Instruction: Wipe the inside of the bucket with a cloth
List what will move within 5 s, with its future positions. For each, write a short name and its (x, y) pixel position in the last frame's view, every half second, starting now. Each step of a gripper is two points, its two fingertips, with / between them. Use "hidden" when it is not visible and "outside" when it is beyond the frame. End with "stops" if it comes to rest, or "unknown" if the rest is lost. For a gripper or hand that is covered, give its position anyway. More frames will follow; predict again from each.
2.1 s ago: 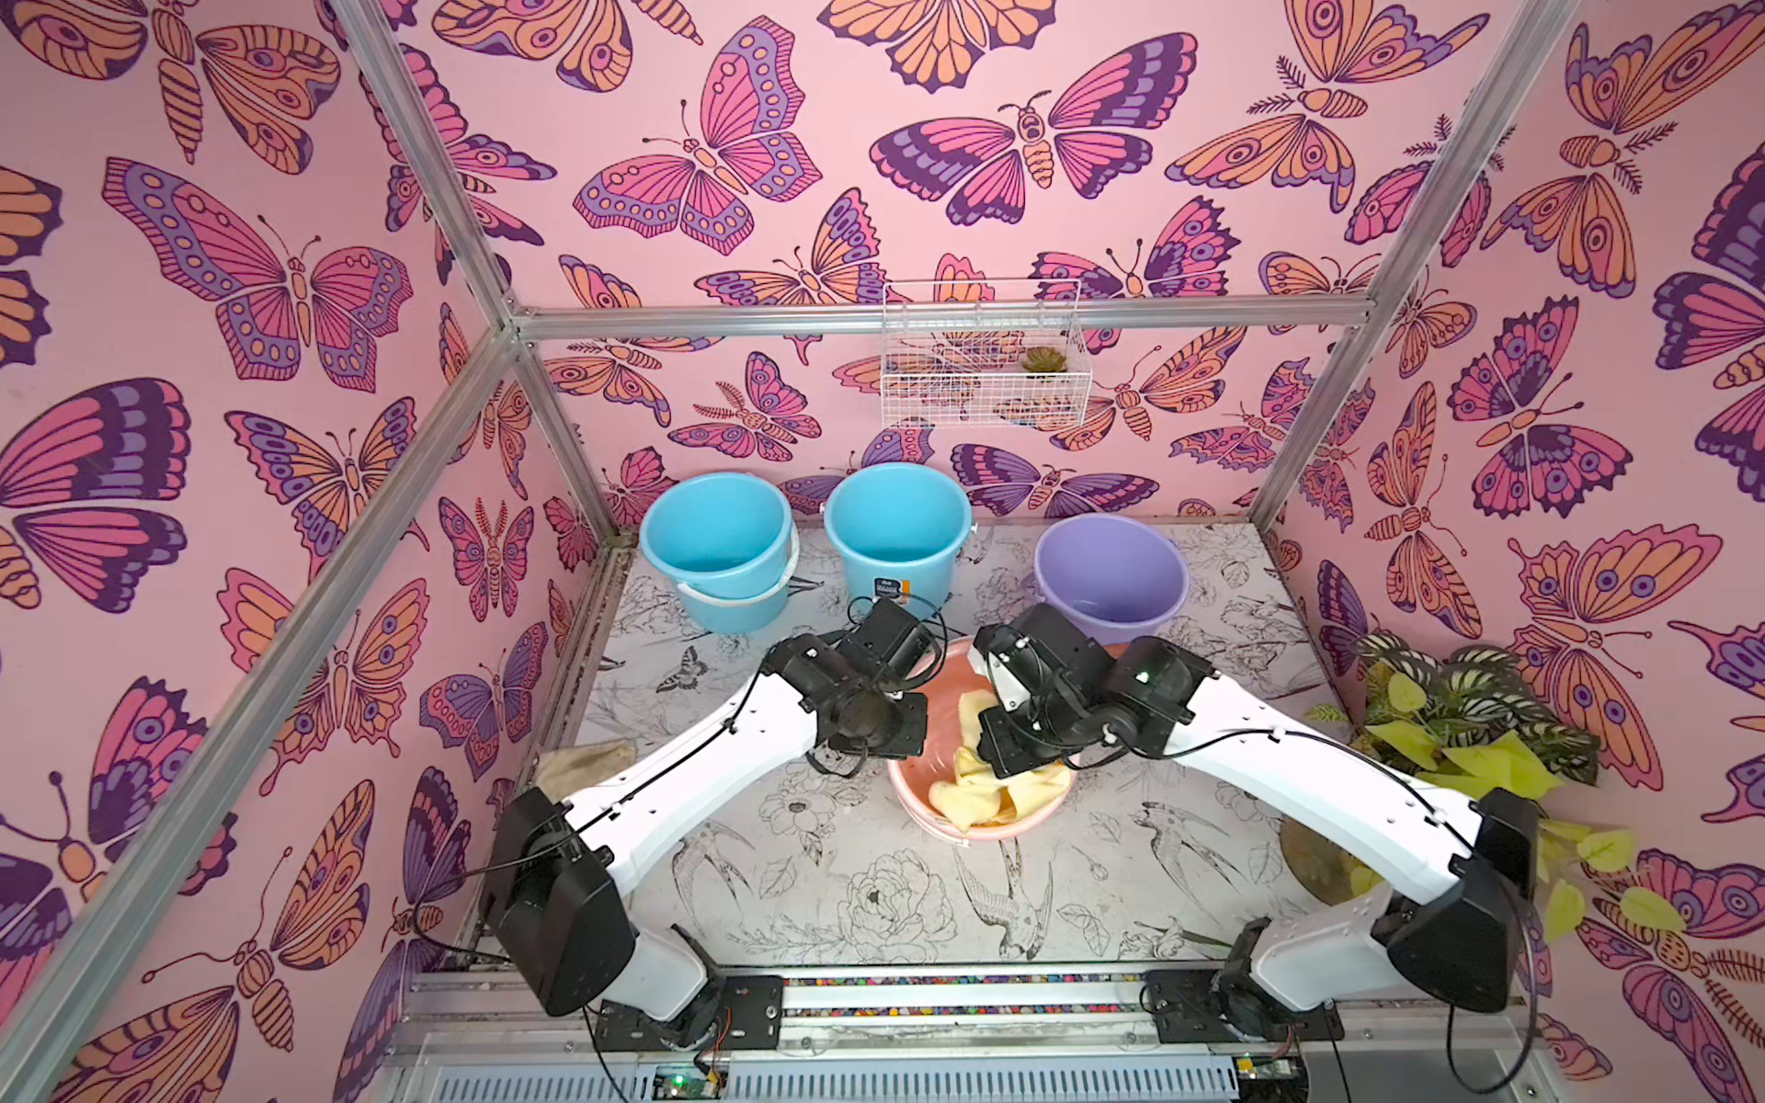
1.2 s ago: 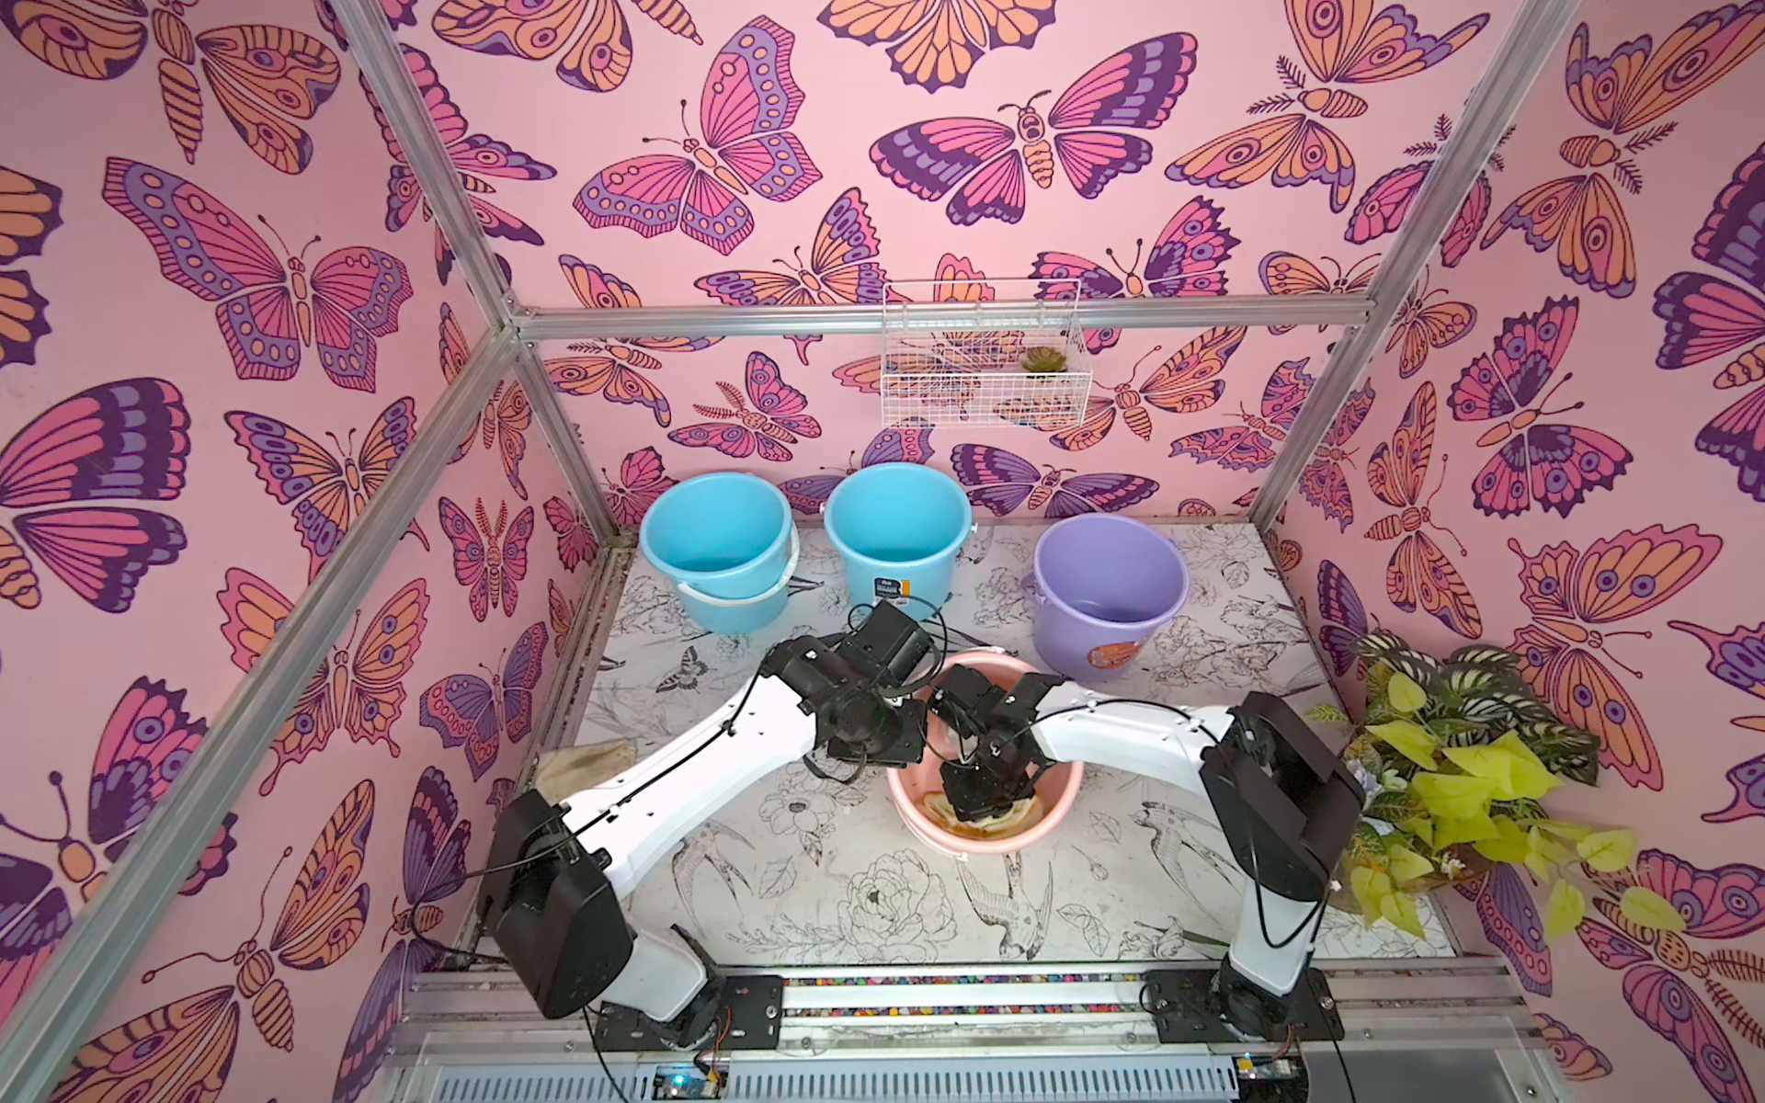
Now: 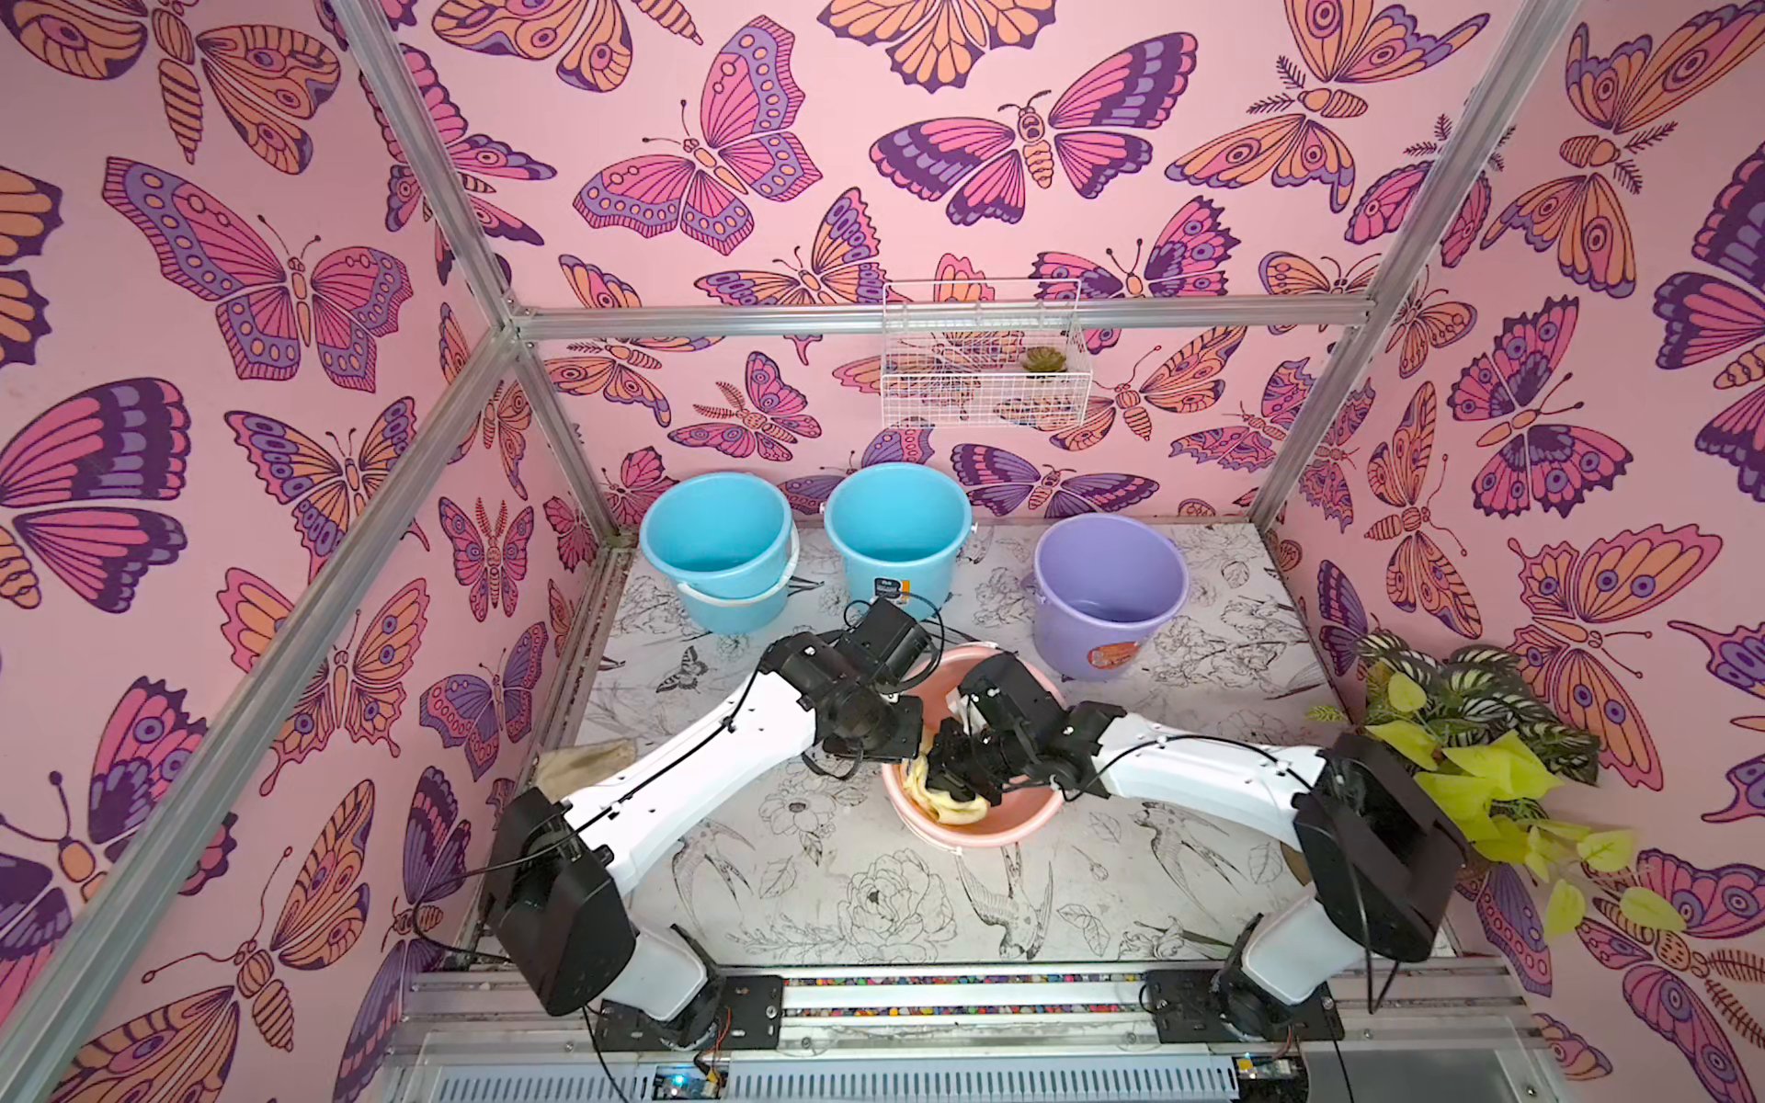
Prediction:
yellow cloth: (949, 780) (943, 780) (954, 775) (957, 745) (987, 757) (970, 733) (967, 728) (982, 759) (996, 774) (995, 752) (996, 749)
robot's right gripper: (909, 780)/(913, 782) (904, 773)/(907, 776) (914, 764)/(917, 766) (952, 722)/(956, 720) (984, 724)/(983, 719) (950, 715)/(947, 713) (939, 707)/(936, 705) (935, 725)/(932, 722) (937, 736)/(935, 733) (964, 710)/(961, 707) (1005, 711)/(1002, 708)

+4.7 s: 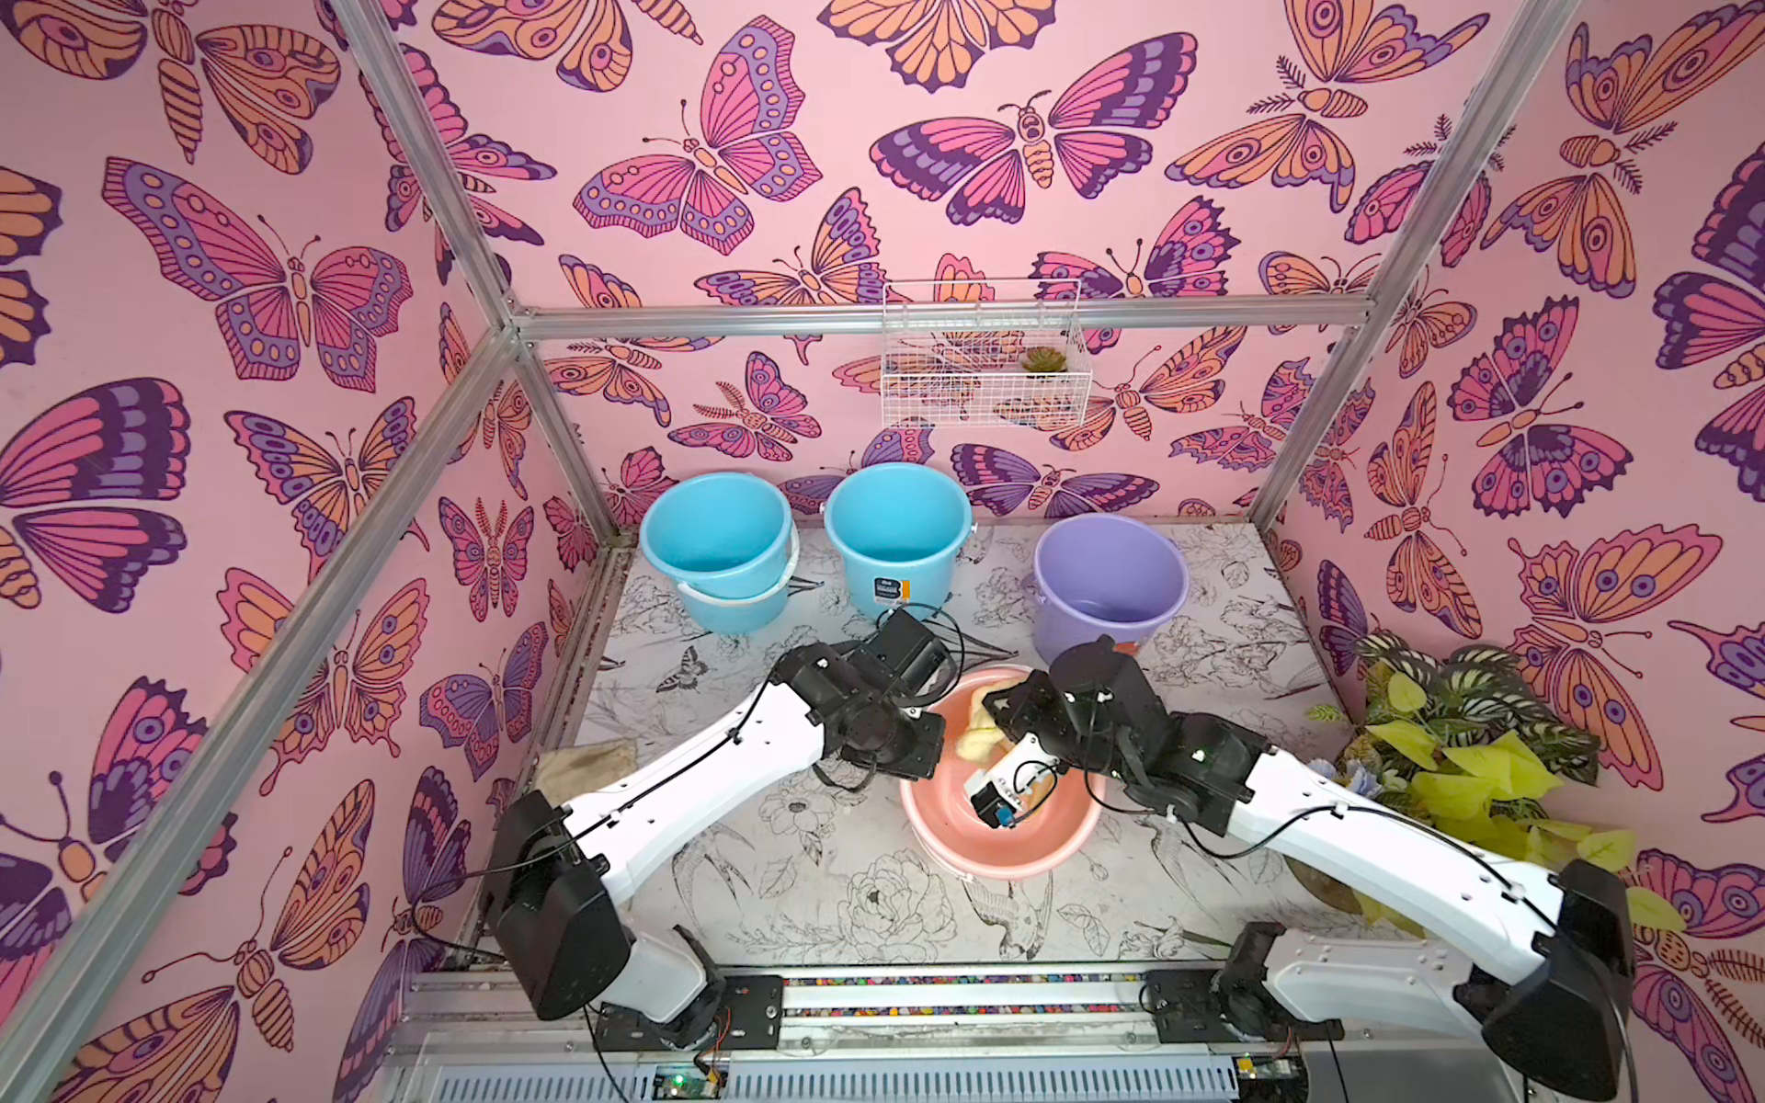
yellow cloth: (993, 739) (998, 756) (1004, 789) (976, 761) (964, 762) (1018, 762) (1018, 833) (993, 893) (937, 837) (965, 786) (1012, 759)
robot's right gripper: (992, 702)/(989, 699) (994, 722)/(990, 719) (972, 750)/(968, 747) (963, 729)/(959, 725) (937, 730)/(933, 728) (1019, 708)/(1015, 705) (1061, 804)/(1057, 799) (977, 855)/(974, 849) (909, 787)/(908, 781) (942, 731)/(941, 726) (1000, 706)/(998, 702)

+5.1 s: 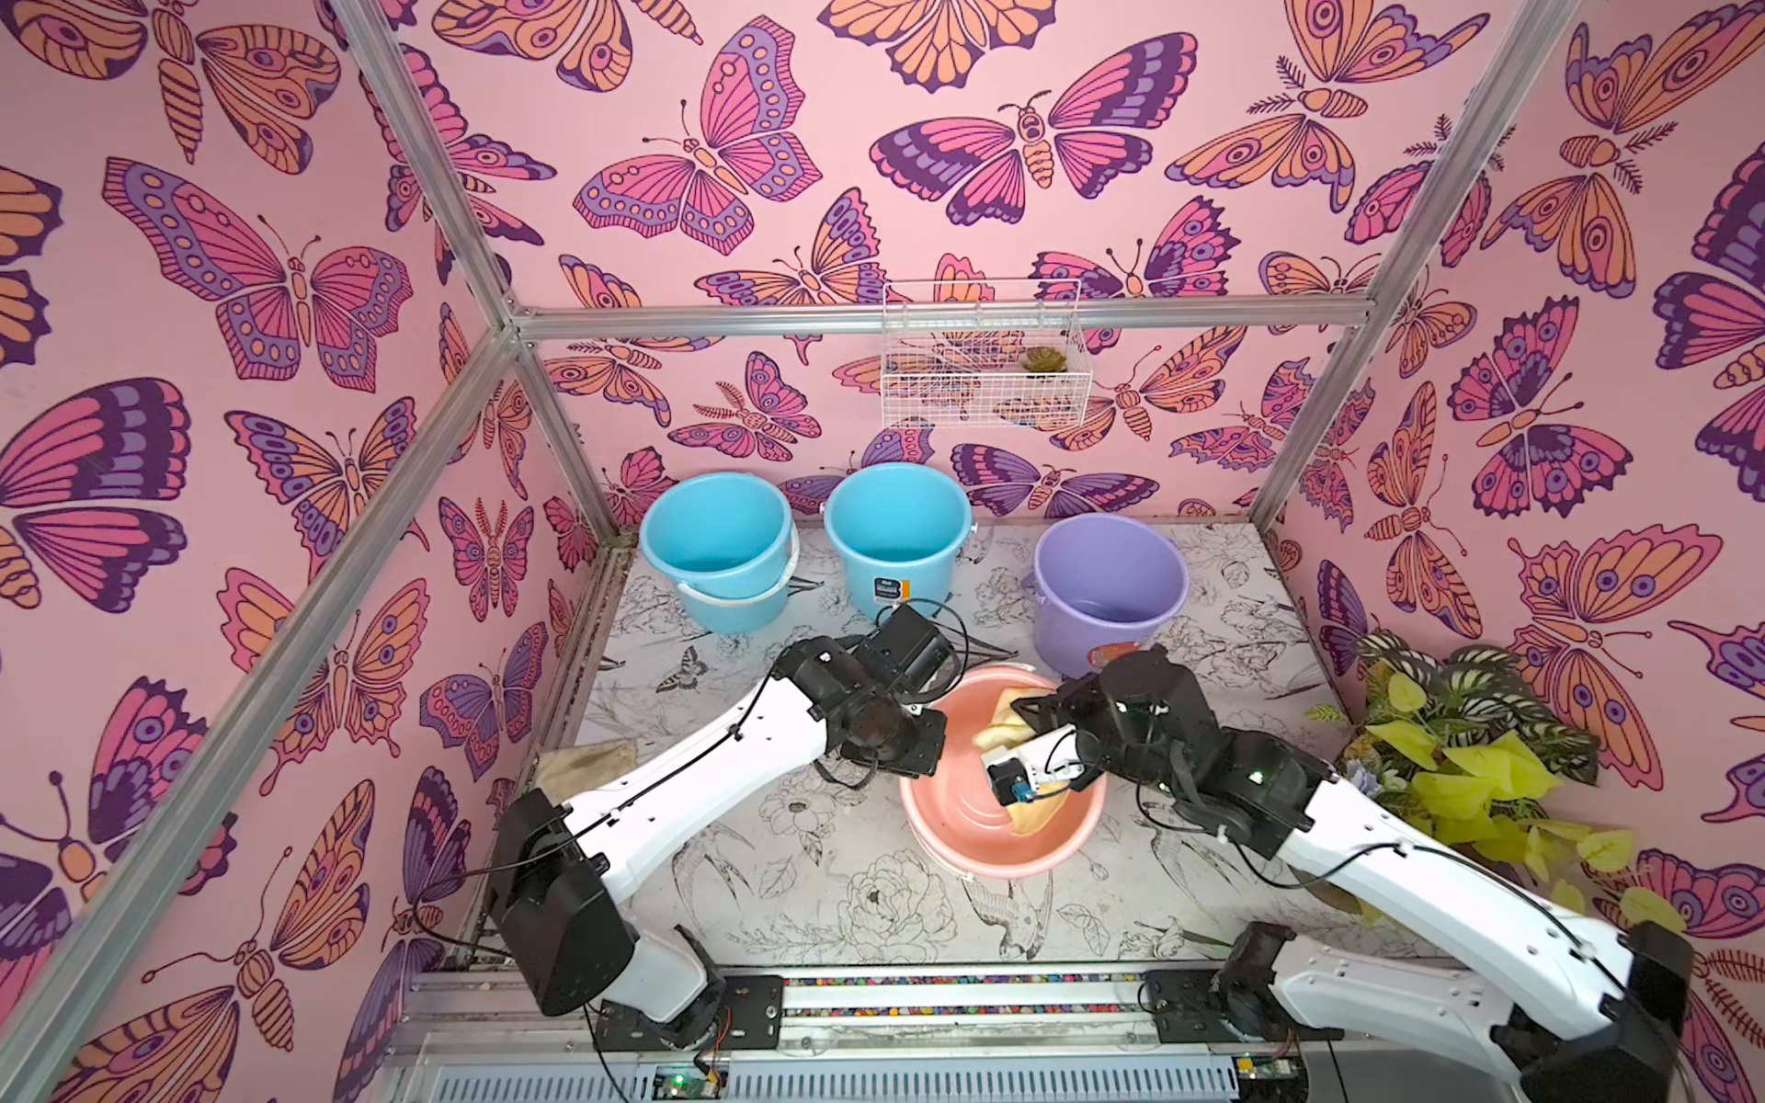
pink bucket: (998, 769) (1004, 769) (1004, 769) (1004, 767) (1005, 768) (1008, 769) (1009, 767) (1003, 759) (959, 740) (854, 705) (830, 673)
yellow cloth: (1023, 761) (1051, 811) (1004, 852) (967, 799) (991, 762) (1033, 759) (1054, 798) (1036, 775) (1077, 607) (1103, 598) (1106, 613)
robot's left gripper: (917, 759)/(925, 761) (919, 757)/(927, 758) (919, 756)/(928, 757) (921, 756)/(929, 758) (922, 757)/(931, 759) (923, 758)/(931, 760) (926, 754)/(935, 756) (919, 748)/(927, 749) (886, 738)/(894, 738) (771, 721)/(779, 719) (756, 699)/(764, 696)
robot's right gripper: (1017, 710)/(1016, 705) (1078, 831)/(1075, 825) (1000, 880)/(997, 874) (950, 801)/(948, 795) (966, 708)/(965, 702) (1042, 714)/(1041, 709) (1081, 803)/(1080, 797) (1023, 746)/(1025, 740) (1094, 550)/(1099, 547) (1116, 560)/(1122, 559) (1118, 577)/(1123, 576)

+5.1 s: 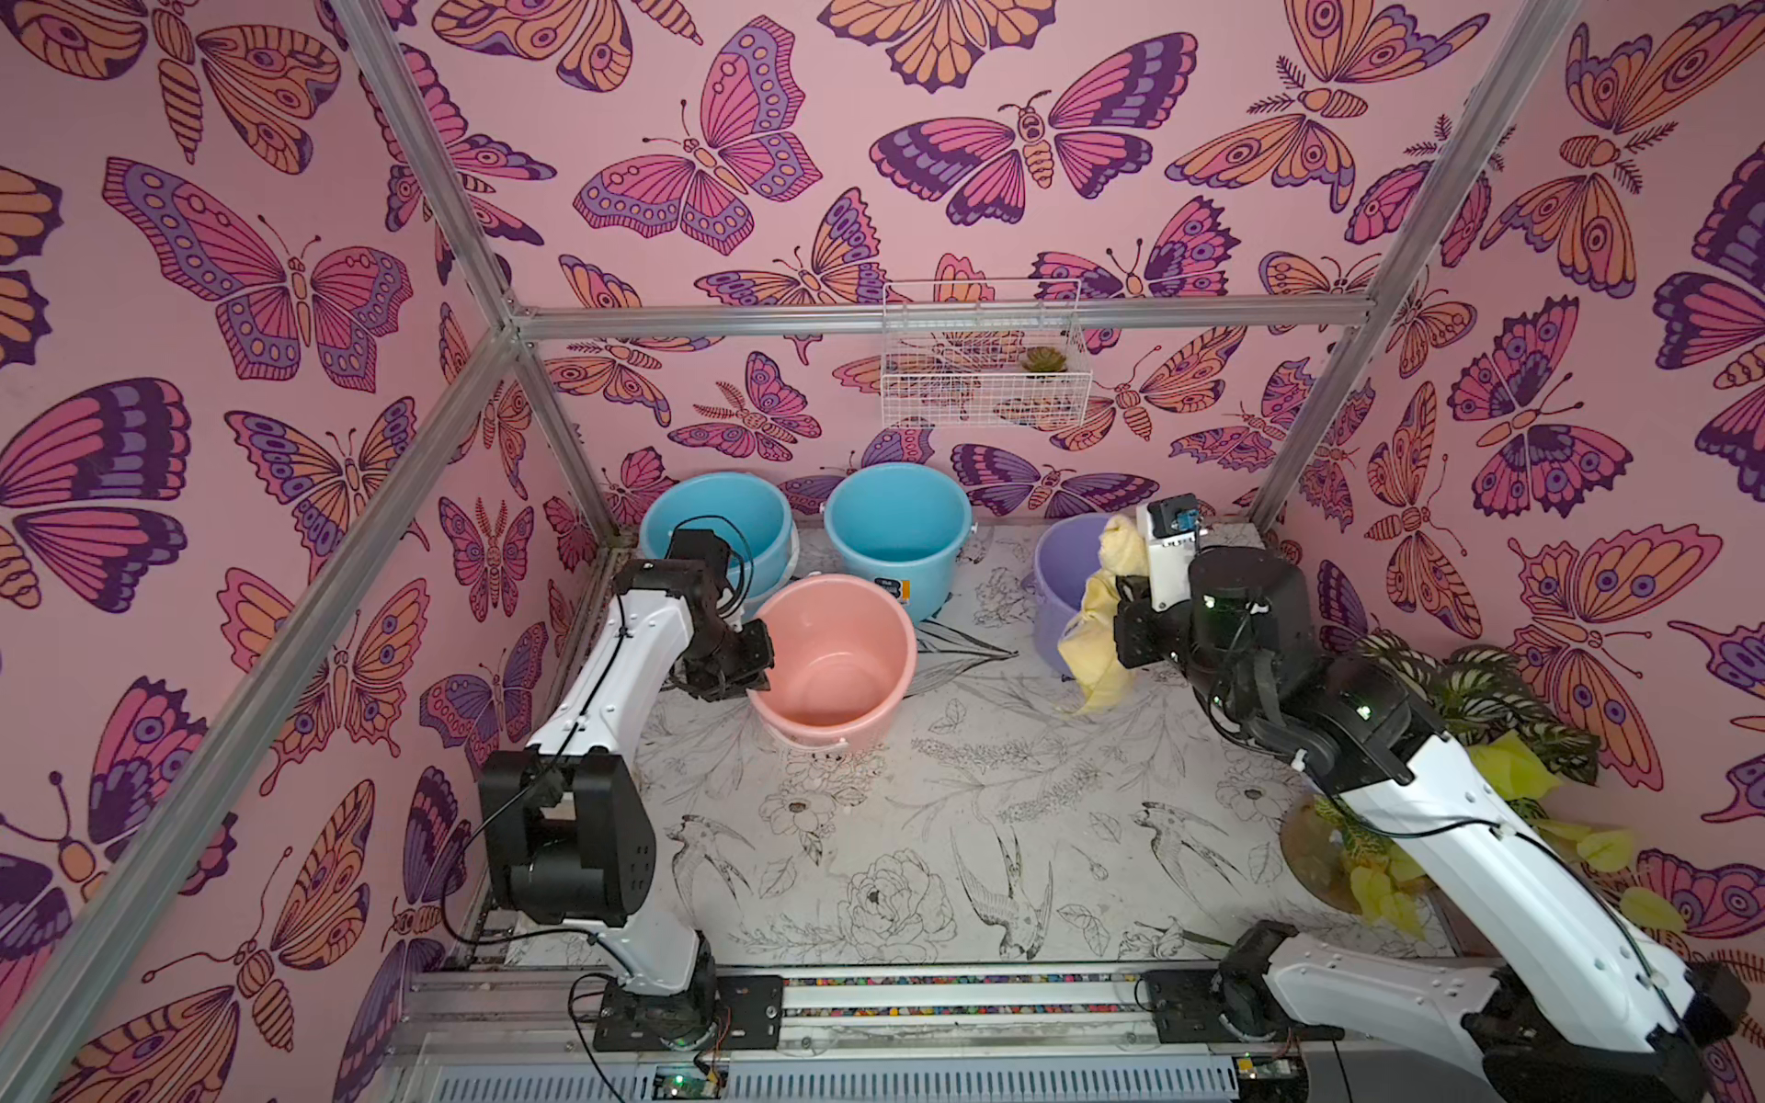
pink bucket: (830, 667) (833, 629) (819, 596) (819, 568) (819, 576) (819, 590) (816, 601) (816, 601) (816, 601) (823, 606) (834, 613)
blue bucket with label: (896, 540) (896, 540) (899, 521) (910, 507) stops
robot's left gripper: (761, 690)/(768, 687) (766, 653)/(773, 650) (755, 622)/(762, 619) (760, 599)/(766, 595) (757, 598)/(770, 590) (749, 593)/(758, 588) (736, 605)/(755, 596) (674, 606)/(700, 589) (635, 574)/(665, 549) (641, 576)/(659, 560) (636, 574)/(642, 569)

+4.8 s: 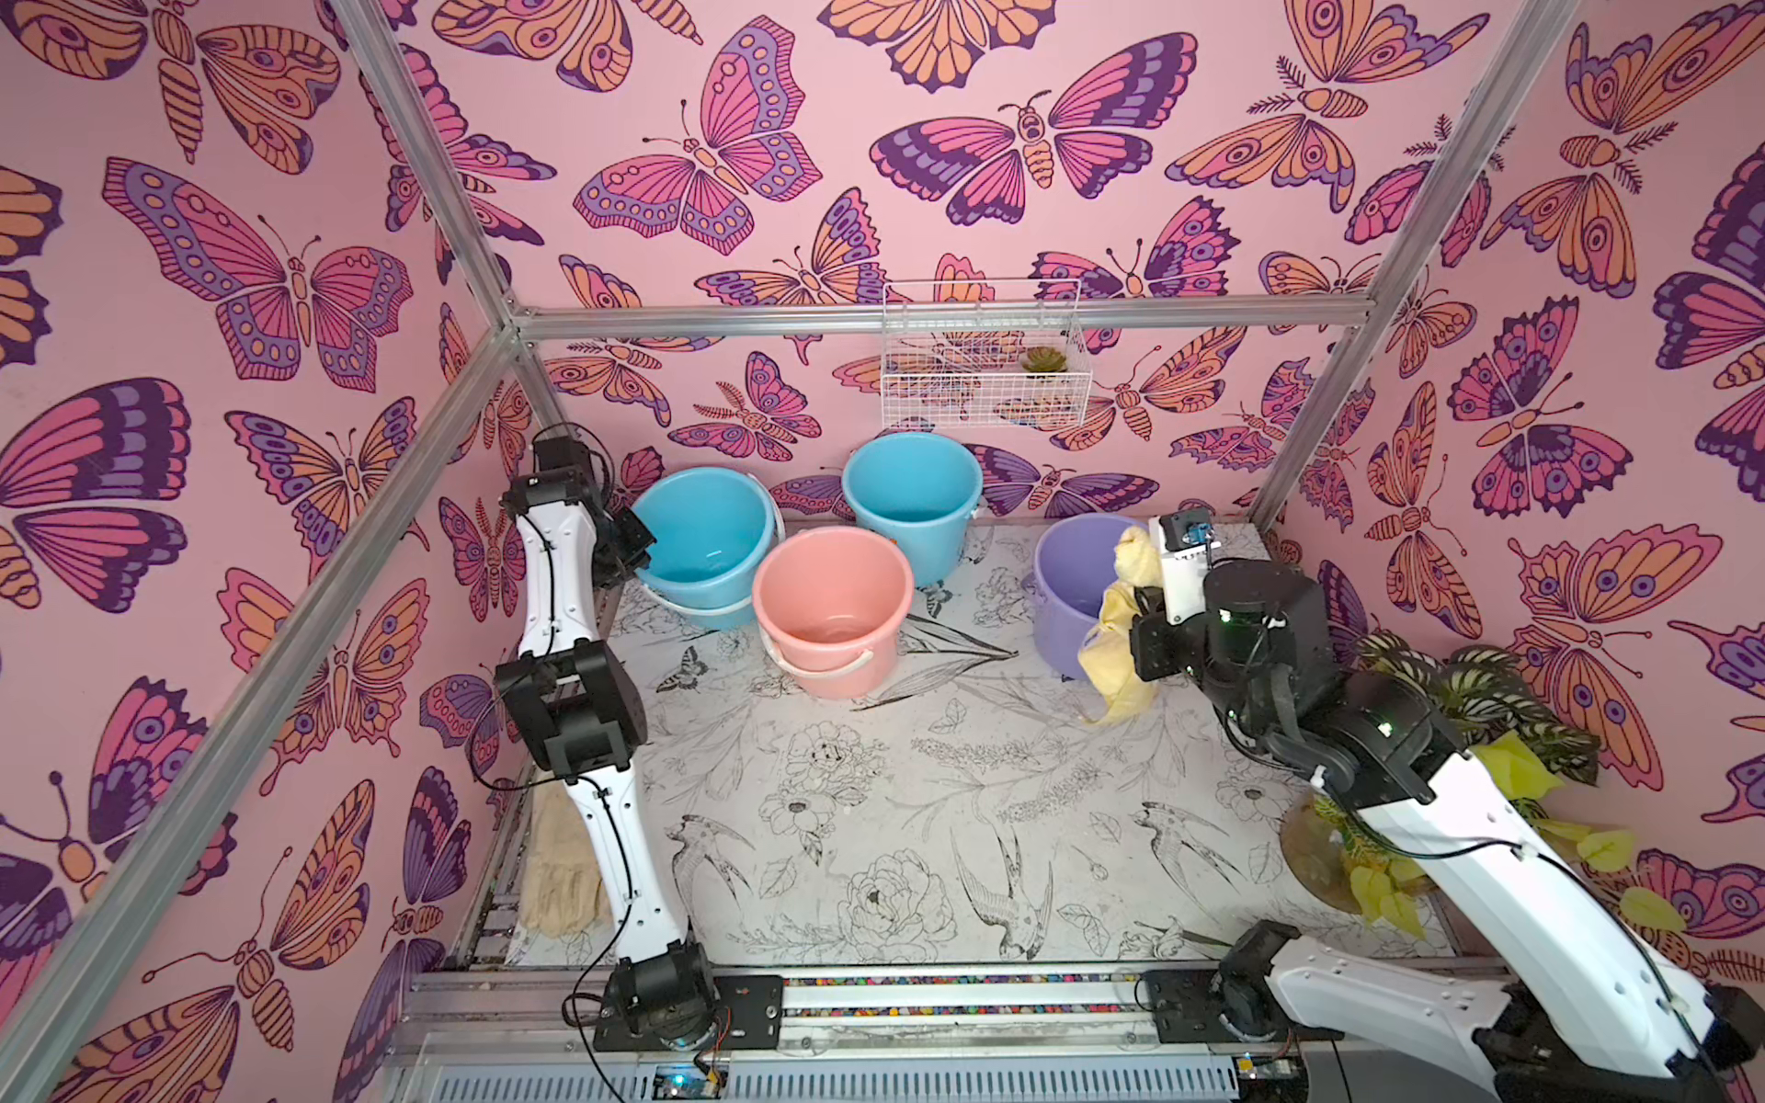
pink bucket: (833, 612) (836, 614) (839, 617) (841, 618) (837, 616) (797, 601) (736, 579) stops
blue bucket with white handle: (706, 546) (723, 510) (741, 474) (843, 500) (955, 591) (922, 632) (871, 632) (922, 666) (991, 722) (1003, 741) (997, 743)
yellow cloth: (1125, 623) (1128, 623) (1132, 623) (1178, 613) (1230, 601) (1211, 610) (1162, 628) (1092, 645) (1045, 648) (1011, 714) (996, 752)
robot's left gripper: (642, 572)/(648, 566) (613, 559)/(619, 554) (610, 500)/(616, 494) (767, 512)/(773, 507) (886, 613)/(894, 610) (852, 634)/(859, 632) (770, 624)/(777, 621) (834, 652)/(841, 650) (918, 700)/(926, 700) (915, 728)/(931, 726) (918, 736)/(927, 736)
robot's right gripper: (1138, 589)/(1143, 587) (1138, 589)/(1143, 587) (1141, 588)/(1146, 587) (1193, 573)/(1200, 571) (1270, 566)/(1278, 566) (1244, 571)/(1251, 570) (1193, 591)/(1199, 590) (1099, 607)/(1104, 604) (1050, 596)/(1054, 593) (996, 699)/(999, 696) (983, 741)/(984, 737)

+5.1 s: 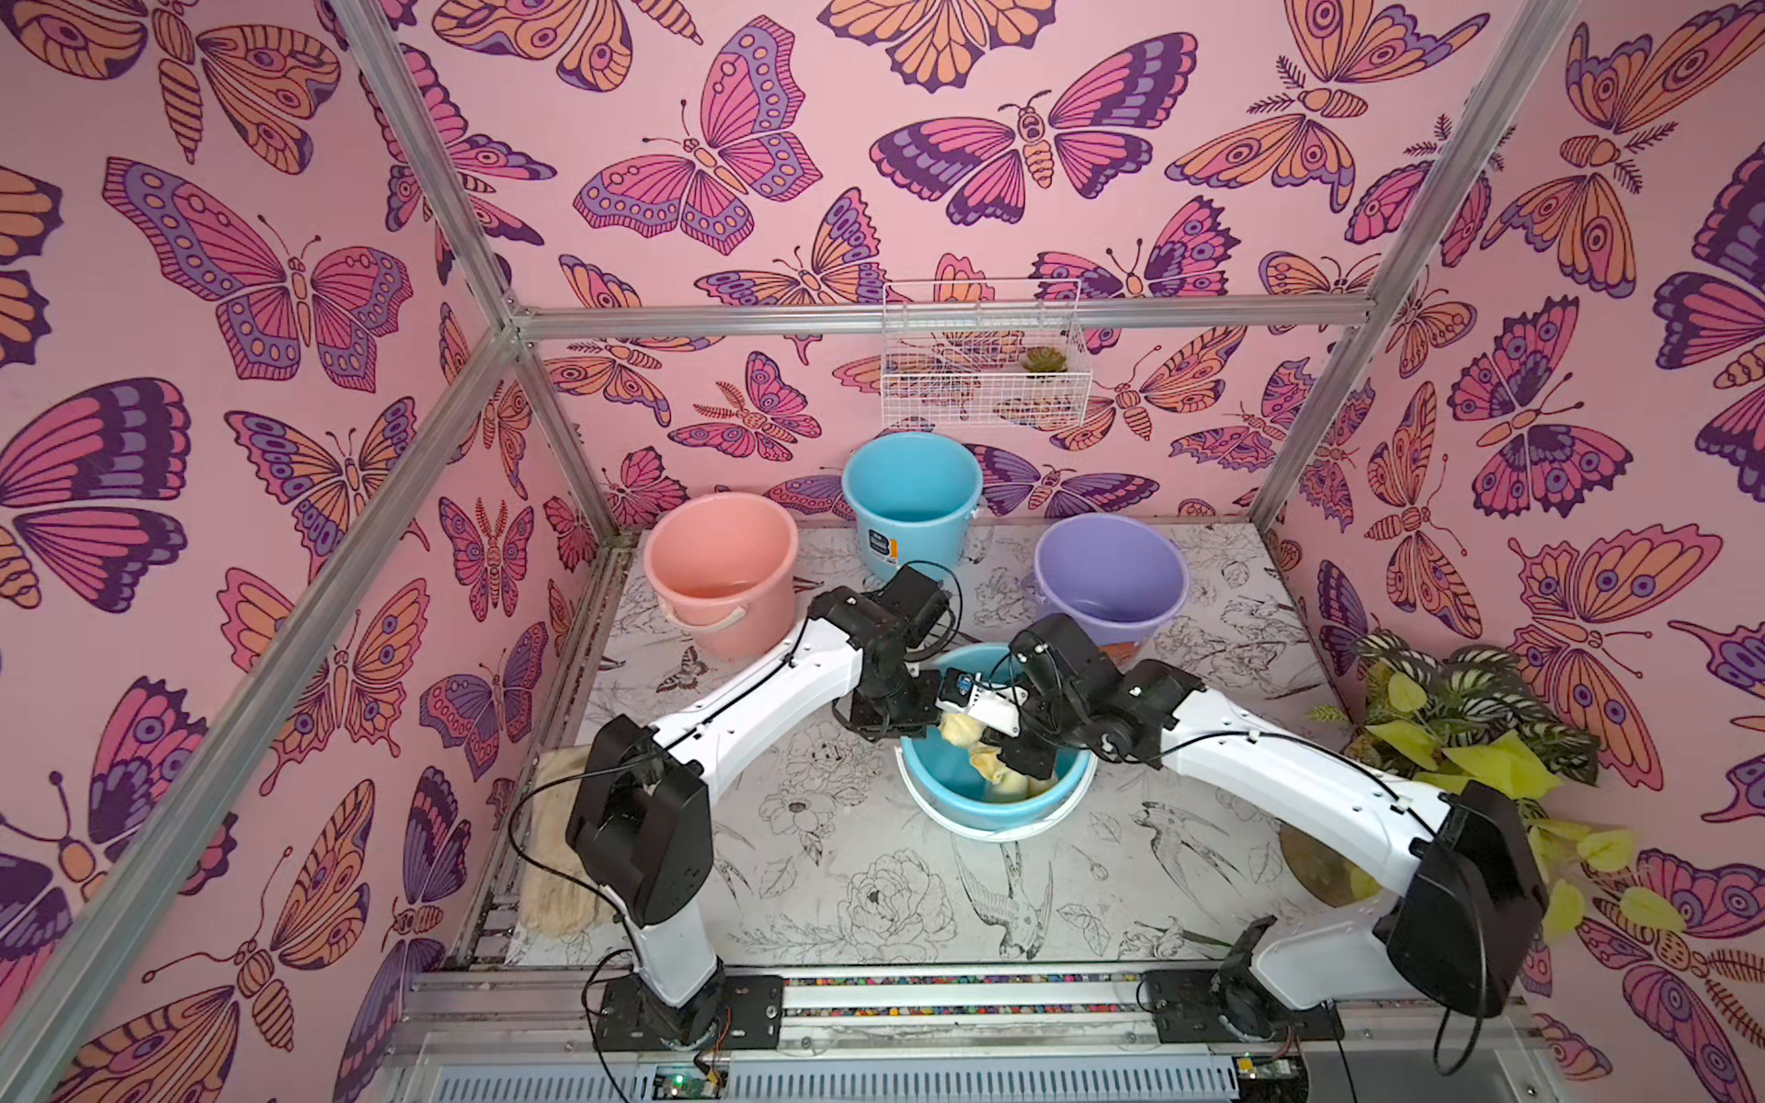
blue bucket with white handle: (996, 742) (975, 734) (974, 733) (986, 759) (1001, 775) (1007, 788) (1004, 796) (1008, 794) (1025, 799) (1021, 810) (1010, 808)
yellow cloth: (996, 753) (988, 768) (978, 756) (997, 774) (1004, 789) (1003, 799) (1001, 804) (1008, 801) (1028, 805) (1017, 824) (1001, 821)
robot's left gripper: (916, 736)/(925, 736) (901, 721)/(909, 721) (906, 719)/(914, 720) (926, 734)/(935, 737) (923, 736)/(932, 739) (934, 736)/(942, 740) (932, 746)/(940, 750) (933, 743)/(941, 747) (950, 741)/(959, 745) (950, 756)/(958, 760) (939, 751)/(947, 756)
robot's right gripper: (982, 740)/(983, 735) (980, 749)/(980, 743) (987, 738)/(986, 733) (957, 738)/(955, 734) (972, 715)/(971, 711) (1010, 775)/(1007, 771) (966, 795)/(964, 790) (961, 739)/(961, 735) (1020, 767)/(1017, 763) (1006, 822)/(1003, 817) (956, 776)/(955, 772)

